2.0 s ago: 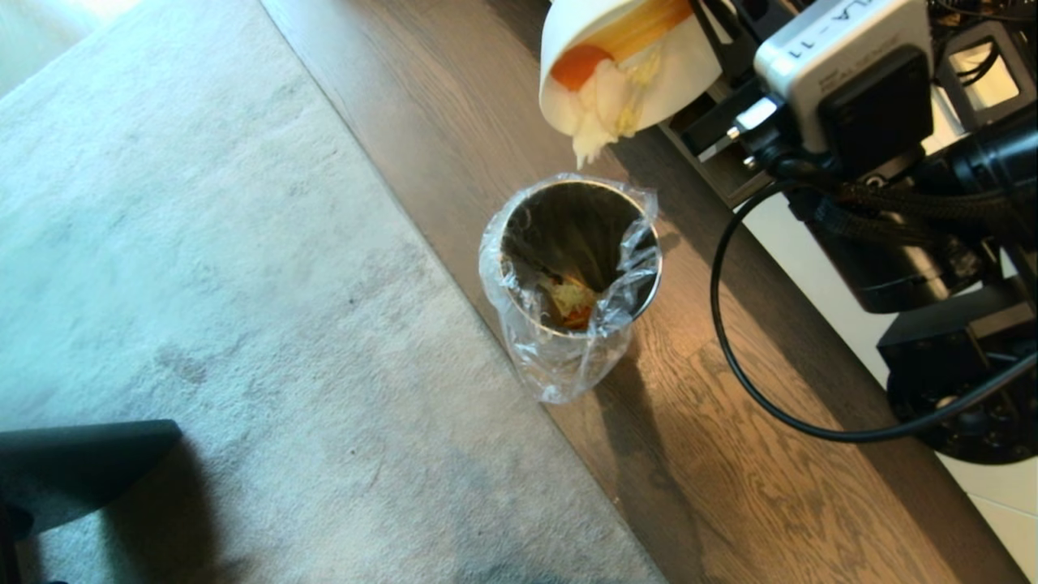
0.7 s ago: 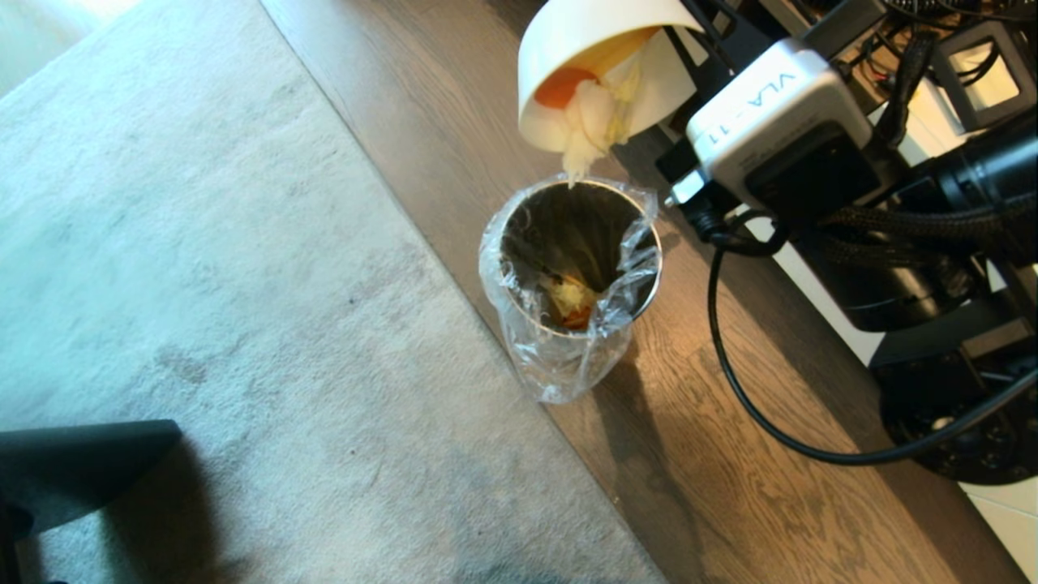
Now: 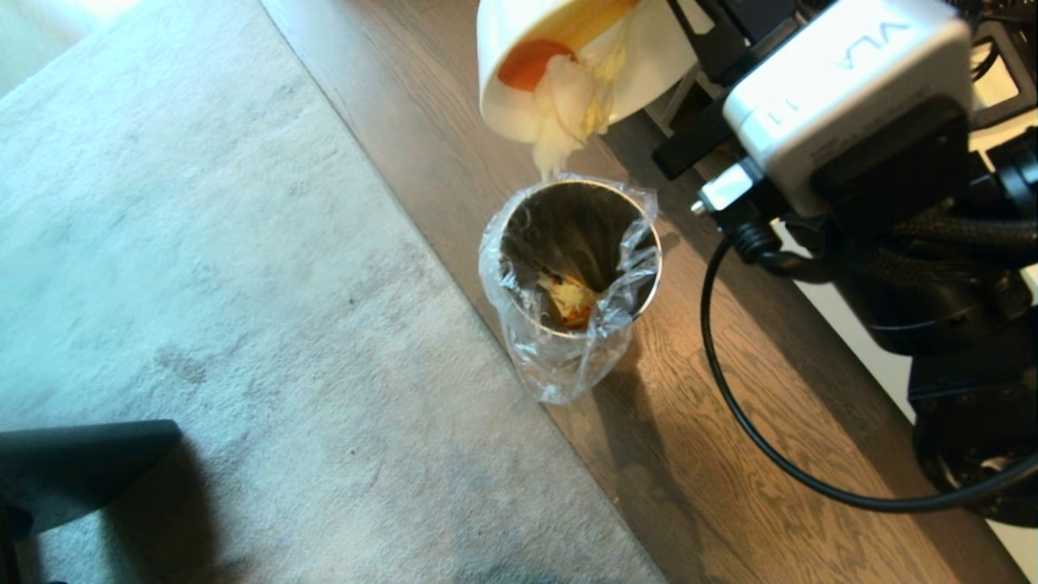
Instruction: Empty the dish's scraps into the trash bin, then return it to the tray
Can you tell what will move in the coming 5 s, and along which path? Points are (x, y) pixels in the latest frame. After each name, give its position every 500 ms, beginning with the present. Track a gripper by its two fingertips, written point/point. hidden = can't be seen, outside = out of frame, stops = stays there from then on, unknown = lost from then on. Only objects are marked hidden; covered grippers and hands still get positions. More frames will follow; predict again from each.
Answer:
white bowl: (586, 42) hidden hidden hidden hidden hidden hidden hidden hidden hidden (610, 46)
vegetable scraps: (564, 84) (549, 51) (533, 18) (519, 2) hidden hidden (566, 292) stops

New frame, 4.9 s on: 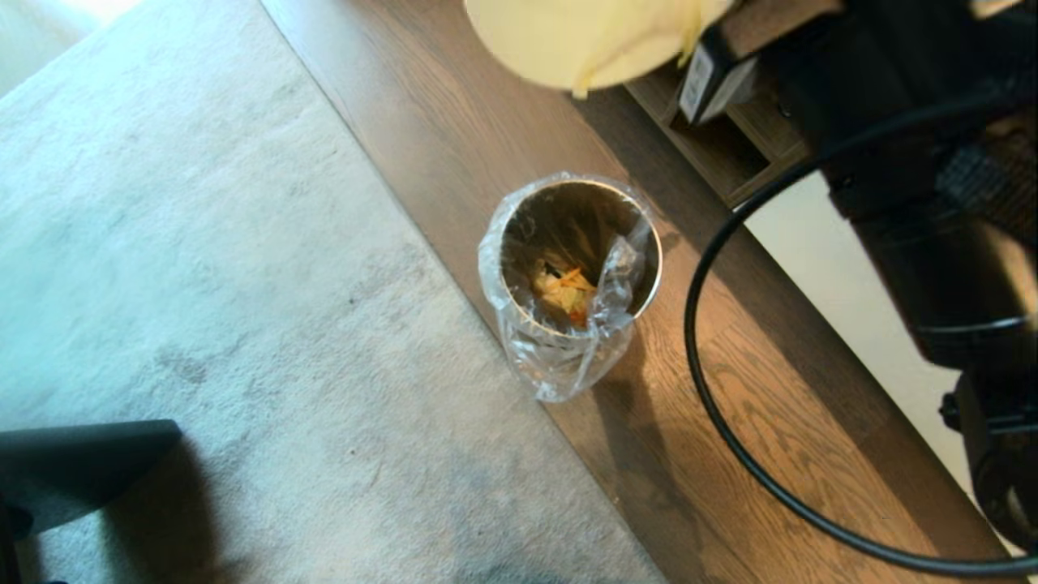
white bowl: (597, 10) (647, 147) (721, 234) (801, 347) (880, 475) (936, 530) (984, 574) (988, 579) (990, 580) stops
robot's right gripper: outside (701, 99)/(706, 95) (762, 191)/(766, 189) (844, 300)/(848, 299) (934, 465)/(938, 465) (1002, 554)/(1006, 553) outside outside outside outside outside

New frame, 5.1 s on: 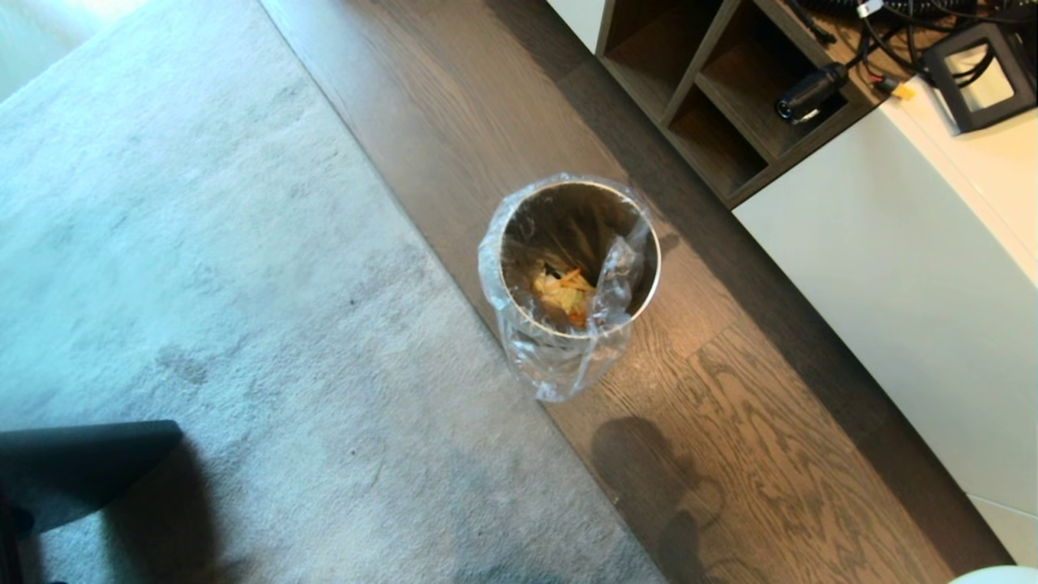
white bowl: (999, 581) (999, 581) (999, 581) (999, 581) (999, 581) (1000, 581) (1000, 581) (1012, 578) (1009, 480) (764, 269) (566, 198)
vegetable scraps: (566, 292) (564, 301) (561, 315) (559, 335) (558, 351) (557, 360) (557, 369) stops
robot's right gripper: outside outside outside outside outside outside outside outside outside (800, 231)/(803, 230) (604, 156)/(606, 154)

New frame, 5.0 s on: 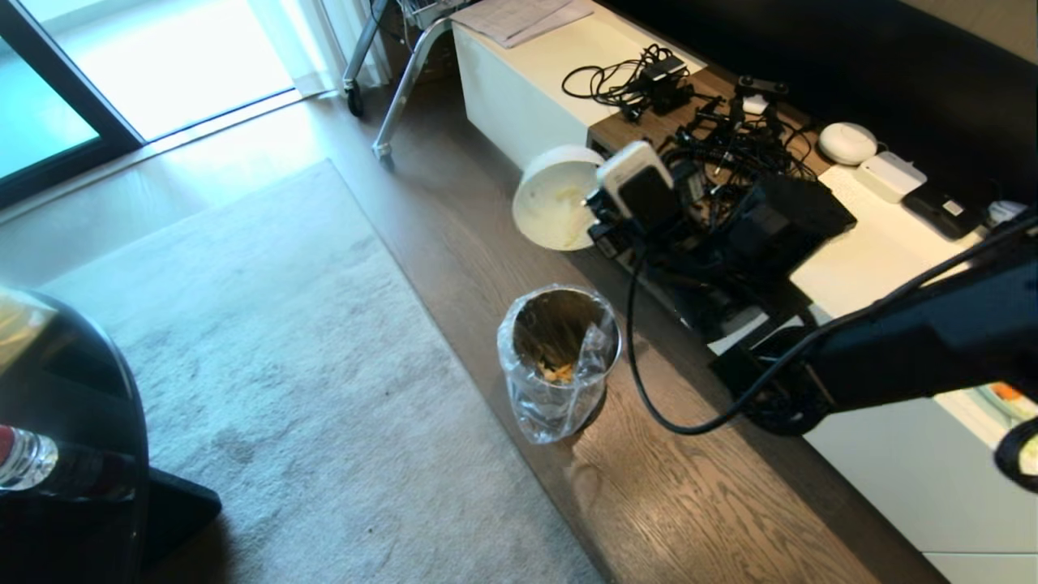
white bowl: (566, 198) (538, 164) (537, 114) (560, 100) (580, 31) (577, 6) hidden hidden (535, 2) (629, 69) (793, 296)
robot's right gripper: (604, 156)/(606, 154) (574, 119)/(577, 117) (567, 57)/(570, 54) (585, 62)/(588, 58) outside outside outside outside outside outside (846, 274)/(850, 272)

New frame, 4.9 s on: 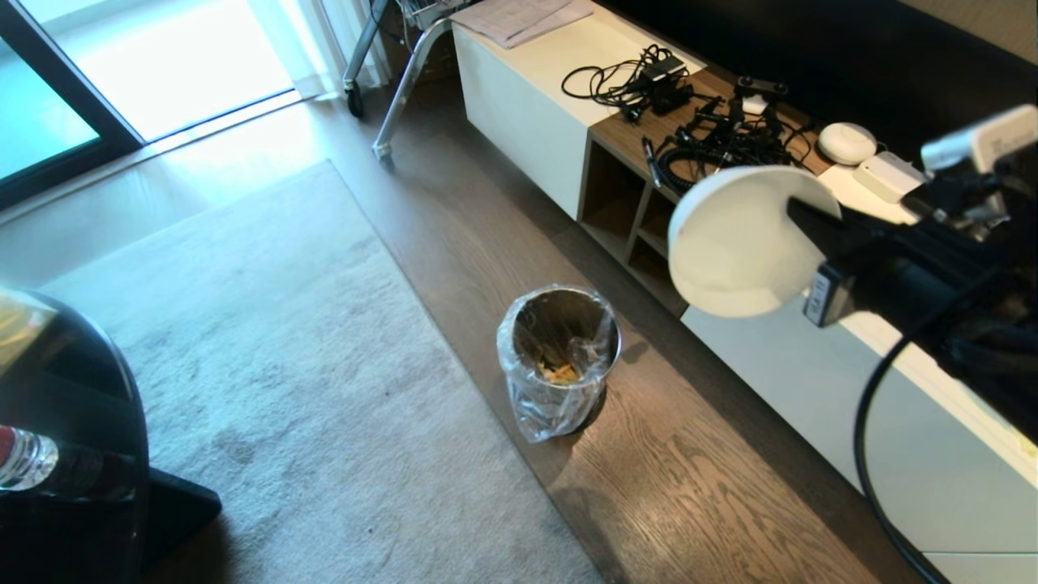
white bowl: (754, 240) (900, 450) (943, 514) (979, 568) (996, 581) stops
vegetable scraps: (556, 373) (556, 373) (556, 373) (556, 373) (556, 373) (556, 373) (557, 382) (558, 399) hidden hidden hidden
robot's right gripper: (795, 201)/(800, 199) (947, 426)/(951, 426) outside outside outside stops

